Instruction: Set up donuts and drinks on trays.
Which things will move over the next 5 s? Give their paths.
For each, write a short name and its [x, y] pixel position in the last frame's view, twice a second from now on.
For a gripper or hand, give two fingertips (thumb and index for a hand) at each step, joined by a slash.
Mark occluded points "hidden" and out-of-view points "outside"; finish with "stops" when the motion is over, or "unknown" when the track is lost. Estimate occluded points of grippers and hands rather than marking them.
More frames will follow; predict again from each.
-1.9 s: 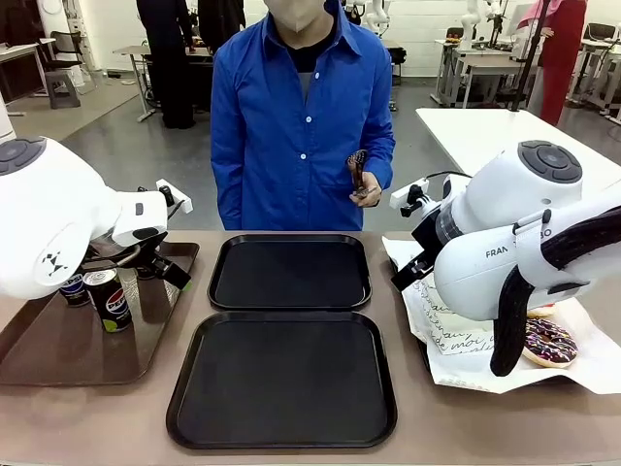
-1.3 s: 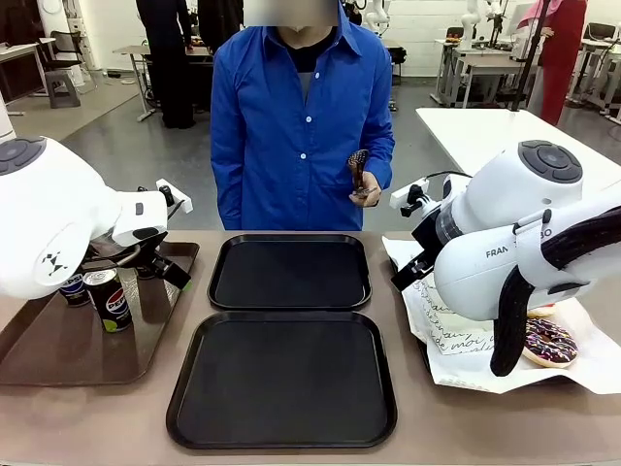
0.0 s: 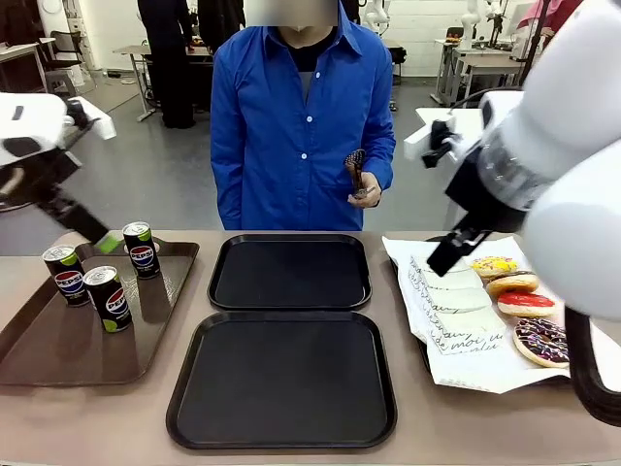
yellow iced donut: [494, 268] [494, 268] [494, 268] [494, 268] [494, 268] [494, 268] [494, 268] [494, 268] [492, 265] [488, 259] [486, 249]
metal tongs: [356, 174] [355, 174] [354, 175] [353, 176] [367, 180] [404, 188] [441, 196] [490, 211] [531, 223] [524, 215] [508, 213]
hand on the right: [363, 190]/[348, 197] [362, 191]/[348, 198] [361, 191]/[348, 199] [361, 192]/[347, 200] [375, 192]/[365, 201] [411, 190]/[412, 202] [448, 189]/[458, 203] [494, 199]/[511, 215] [529, 214]/[545, 231] [523, 207]/[536, 220] [507, 204]/[522, 212]
robot's left gripper: [110, 248]/[77, 222] [92, 256]/[61, 230] [72, 242]/[46, 245] outside outside outside outside outside outside outside outside
robot's right gripper: [478, 233]/[437, 269] [502, 235]/[457, 270] [523, 214]/[488, 211] outside outside outside stops

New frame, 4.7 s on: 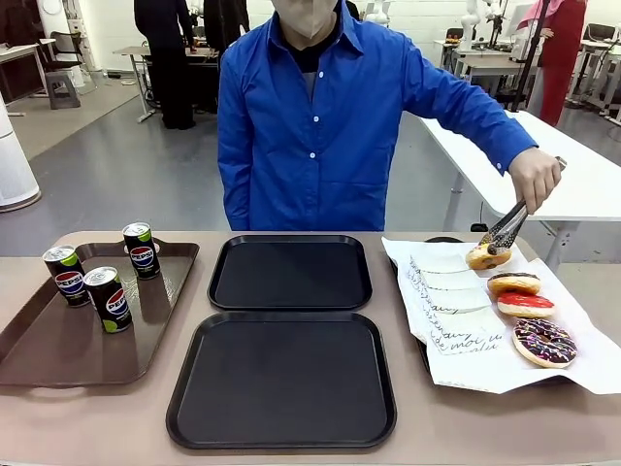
yellow iced donut: [488, 256] [484, 244] [478, 221] [470, 204] [461, 197] [372, 175] [290, 196] [284, 211] [293, 230] [334, 271] [332, 275]
white printed paper holder: [440, 266] [440, 266] [440, 266] [438, 265] [432, 260] [328, 233] [283, 226] [283, 227] [296, 245] [333, 282] [332, 284]
metal tongs: [520, 210] [500, 216] [475, 217] [466, 203] [458, 197] [392, 183] [338, 195] [337, 198] [375, 172] [399, 171] [392, 171]
hand on the left: outside [251, 217]/[244, 224] [332, 211]/[339, 222] [411, 243]/[416, 262] [407, 241]/[413, 259] [306, 212]/[309, 226] [264, 206]/[263, 220] [264, 207]/[262, 220] [272, 224]/[275, 238] [309, 264]/[314, 279] [281, 227]/[277, 240]
hand on the right: [520, 202]/[532, 214] [499, 206]/[515, 212] [466, 208]/[482, 212] [453, 200]/[468, 207] [445, 194]/[459, 203] [407, 182]/[408, 200] [356, 192]/[349, 204] [350, 194]/[345, 206] [376, 184]/[368, 197] [391, 170]/[386, 186] [384, 170]/[378, 187]
robot's left gripper: outside [30, 182]/outside [105, 263]/[48, 260] [123, 276]/[71, 268] [121, 278]/[70, 270] [120, 267]/[70, 262] [128, 281]/[79, 277] [129, 286]/[81, 285] [129, 292]/[83, 291] [120, 299]/[94, 298] [109, 299]/[106, 299]

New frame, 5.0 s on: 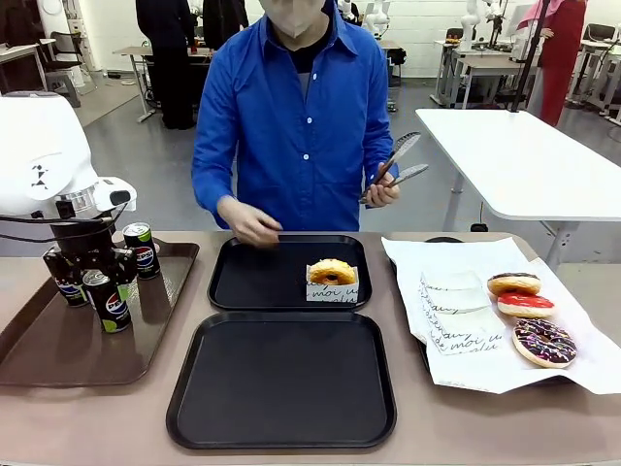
black Pepsi can: [107, 301] [74, 282] [77, 268] [103, 260] [145, 255] [211, 256] [101, 266] [38, 275] [33, 276] [33, 277] [82, 268]
white printed paper holder: [451, 284] [451, 284] [451, 284] [451, 284] [451, 284] [451, 284] [451, 284] [412, 247] [312, 213] [259, 209] [260, 210]
metal tongs: [392, 171] [376, 168] [370, 167] [372, 167] [380, 167] [397, 166] [412, 162] [415, 161] [446, 190] [511, 222] [540, 229]
hand on the left: [281, 227]/[277, 240] outside outside outside outside [308, 199]/[309, 211] [400, 250]/[408, 265] [385, 233]/[390, 254] [297, 199]/[292, 218] [251, 189]/[240, 206] [254, 189]/[240, 207]
hand on the right: [384, 170]/[378, 187] [369, 168]/[363, 185] [364, 167]/[358, 185] [366, 166]/[359, 185] [374, 166]/[367, 185] [391, 165]/[384, 184] [403, 159]/[399, 176] [406, 160]/[404, 177] [429, 185]/[443, 198] [502, 208]/[528, 223] [540, 215]/[561, 233]
robot's left gripper: [109, 299]/[106, 299] [100, 283]/[66, 282] [71, 269]/[31, 270] [81, 268]/[42, 267] [172, 248]/[140, 245] [235, 253]/[208, 249] [145, 259]/[117, 254] [44, 267]/[11, 261] [50, 272]/[17, 266] [50, 272]/[17, 266] [77, 271]/[47, 265]

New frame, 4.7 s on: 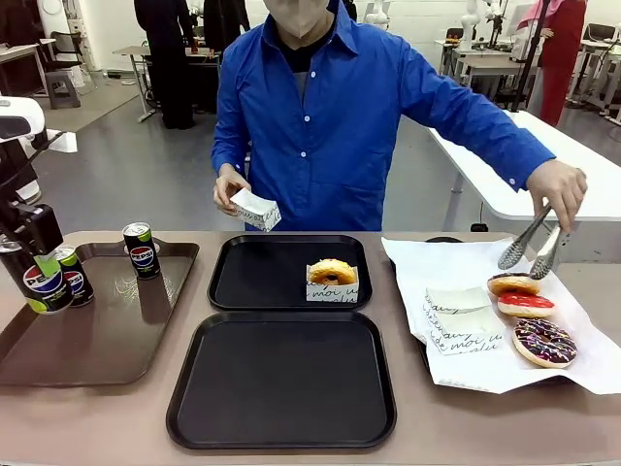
black Pepsi can: [33, 277] [115, 262] [138, 264] [144, 266] [199, 248] [168, 236] [116, 242] [86, 248] [84, 248] [92, 248] [151, 253]
chocolate iced donut: [514, 284] [504, 280] [427, 210] [316, 190] [290, 198] [318, 242] [334, 324] [341, 378] [350, 391] [346, 395] [344, 395]
white printed paper holder: [255, 210] [262, 211] [279, 214] [287, 216] [288, 220] [318, 270] [335, 355] [345, 402] stops
metal tongs: [540, 231] [540, 227] [467, 185] [369, 176] [347, 181] [379, 170] [406, 164] [411, 165] [400, 168] [377, 166] [374, 165]
hand on the left: [249, 188]/[236, 207] [257, 189]/[243, 208] [268, 192]/[260, 209] [272, 191]/[269, 208] [272, 190]/[269, 210] [296, 234]/[292, 258] [307, 316]/[306, 346] [312, 370]/[310, 410] [287, 288]/[284, 312] [231, 235]/[226, 242] outside
hand on the right: [540, 214]/[567, 232] [540, 216]/[558, 233] [481, 175]/[488, 186] [383, 169]/[378, 180] [358, 171]/[352, 184] [394, 167]/[392, 182] [406, 162]/[416, 178] [399, 162]/[417, 177] [389, 168]/[405, 183] [367, 171]/[379, 182] [362, 170]/[374, 182]
robot's left gripper: [50, 272]/[17, 266] [123, 262]/[94, 257] [154, 264]/[126, 259] [157, 266]/[130, 261] [213, 247]/[189, 243] [226, 244]/[203, 239] [96, 246]/[72, 237] [99, 248]/[75, 240] [98, 248]/[73, 240] [100, 248]/[75, 240] [202, 239]/[180, 231]

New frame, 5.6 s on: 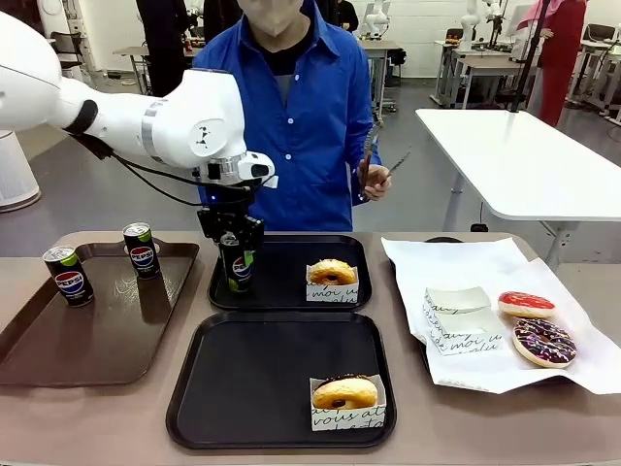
red iced donut: [526, 305] [526, 305] [526, 305] [526, 305] [527, 305] [524, 303] [514, 289] [496, 258] [478, 226] [470, 198] [465, 180]
metal tongs: [376, 166] [414, 185] [481, 207] [548, 230] [570, 257] [572, 264] [554, 242] [525, 227] [482, 215] [457, 204] [446, 195]
hand on the left: outside outside outside outside outside outside outside outside [241, 228]/[232, 236] [285, 210]/[282, 219] [336, 208]/[339, 220]
hand on the right: [362, 168]/[376, 182] [407, 183]/[423, 194] [478, 202]/[507, 214] [550, 214]/[574, 229] [572, 241]/[590, 263] [570, 248]/[585, 272] [551, 226]/[569, 245] [524, 212]/[539, 226] [477, 207]/[494, 213] [446, 201]/[462, 206] [433, 195]/[446, 201]
robot's left gripper: [246, 262]/[225, 256] [254, 268]/[233, 261] [257, 267]/[231, 258] [251, 253]/[214, 241] [231, 251]/[189, 240] [191, 258]/[145, 249] [195, 254]/[149, 245] [73, 204]/[16, 207] [64, 240]/[11, 241] [69, 242]/[18, 243] [77, 239]/[29, 238]

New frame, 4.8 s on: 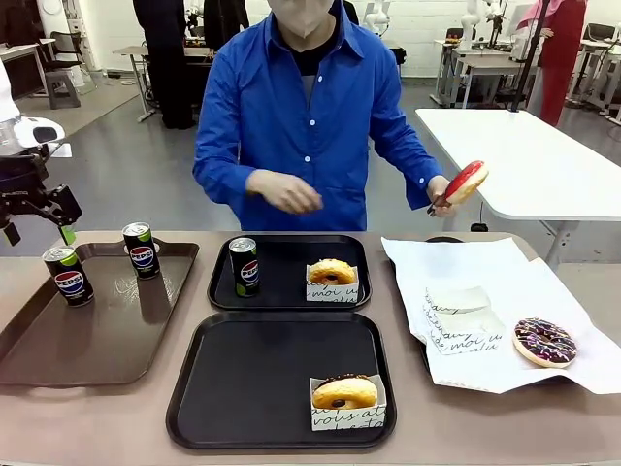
black Pepsi can: [68, 277] [68, 277] [68, 277] [68, 277] [68, 277] [67, 277] [65, 272] [39, 246] [28, 229] [75, 237] [124, 249]
red iced donut: [466, 183] [464, 177] [463, 172] [442, 165] [400, 158] [333, 148] [297, 164] [286, 180] [281, 185] [287, 178] [298, 177]
white printed paper holder: [458, 304] [453, 299] [448, 295] [371, 233] [293, 196] [274, 208] [278, 205] [279, 203] [280, 199] [289, 194] [300, 194]
metal tongs: [448, 196] [443, 194] [439, 192] [425, 188] [397, 181] [355, 172] [345, 177] [338, 182] [339, 176] [367, 163] [394, 165]
hand on the left: [318, 196]/[320, 207] [362, 226]/[367, 239] [406, 255]/[414, 272] [351, 214]/[354, 230] [280, 181]/[274, 197] [271, 188]/[259, 200] [266, 184]/[262, 196] [263, 181]/[262, 193] [262, 179]/[262, 190] [266, 177]/[268, 189] [275, 179]/[276, 192]
hand on the right: [435, 195]/[448, 202] [429, 194]/[443, 199] [424, 192]/[438, 196] [415, 189]/[423, 197] [395, 186]/[392, 197] [367, 175]/[360, 187] [358, 173]/[348, 185] [348, 174]/[339, 188] [350, 171]/[343, 186] [374, 169]/[372, 182] [388, 173]/[392, 186]
robot's left gripper: [70, 242]/[19, 243] [82, 240]/[38, 237] [81, 251]/[38, 250] [87, 262]/[45, 261] [79, 269]/[56, 268] [77, 272]/[60, 271] [81, 270]/[55, 269] [48, 228]/[18, 228] [39, 227]/[8, 227] [97, 226]/[71, 222] [145, 249]/[122, 244]

